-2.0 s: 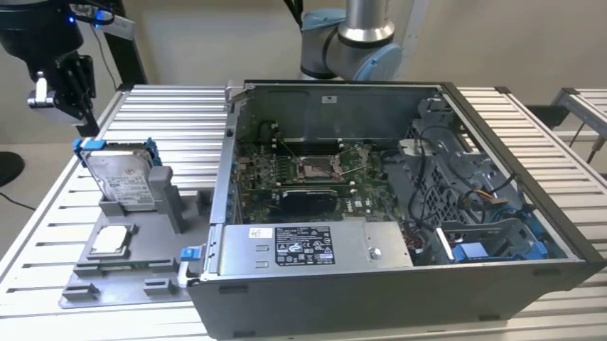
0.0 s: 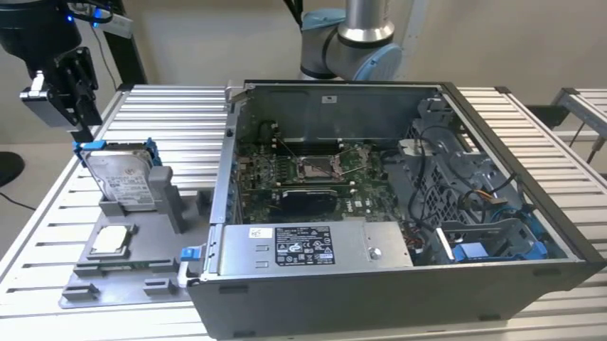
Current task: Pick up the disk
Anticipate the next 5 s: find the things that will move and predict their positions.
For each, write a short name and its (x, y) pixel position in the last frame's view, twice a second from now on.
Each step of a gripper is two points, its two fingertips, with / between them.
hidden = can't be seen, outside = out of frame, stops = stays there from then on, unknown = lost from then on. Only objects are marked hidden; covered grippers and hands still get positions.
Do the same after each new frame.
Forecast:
gripper: (92, 133)/(92, 133) (93, 133)/(93, 133) (93, 135)/(93, 135) (95, 138)/(95, 138) (97, 140)/(97, 140) (97, 141)/(97, 141) (98, 142)/(98, 142) (98, 144)/(98, 144) stops

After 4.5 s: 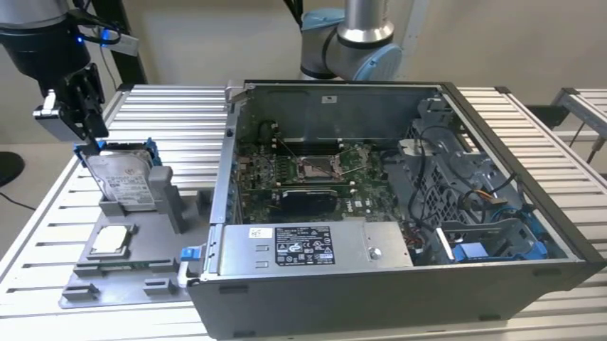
gripper: (100, 146)/(100, 146) (100, 147)/(100, 147) (101, 149)/(101, 149) (102, 149)/(102, 149) (103, 147)/(103, 147) (103, 147)/(103, 147) (106, 123)/(92, 161) (106, 123)/(93, 161) (107, 126)/(94, 164) (108, 130)/(95, 168) (109, 134)/(97, 172)

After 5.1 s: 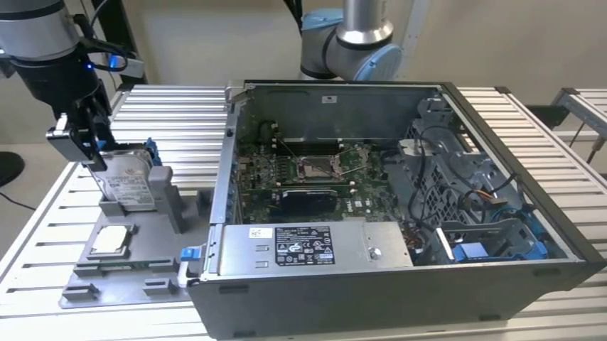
gripper: (110, 134)/(97, 173) (111, 137)/(98, 176) (111, 138)/(99, 177) (112, 140)/(100, 179) (112, 140)/(100, 179) (110, 165)/(110, 165) stops

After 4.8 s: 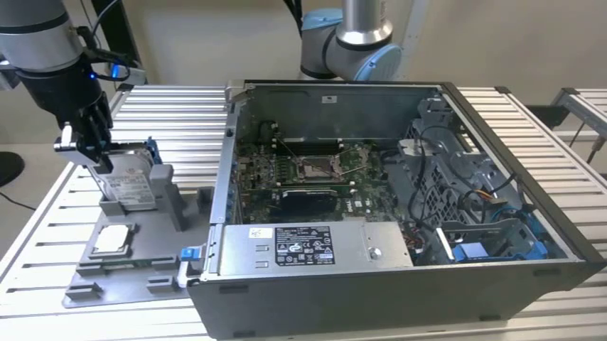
hard disk in blue caddy: (125, 174) (126, 174) (126, 174) (126, 174) (126, 173) (125, 171) (124, 170) (123, 166) (121, 160) (118, 153) (116, 147)
gripper: (110, 165)/(110, 165) (110, 165)/(110, 165) (110, 165)/(110, 165) (109, 165)/(109, 165) (109, 164)/(109, 164) (110, 164)/(110, 164) (108, 162)/(108, 162) (106, 157)/(106, 157) (103, 151)/(103, 151) (99, 143)/(99, 143) (94, 135)/(94, 135)

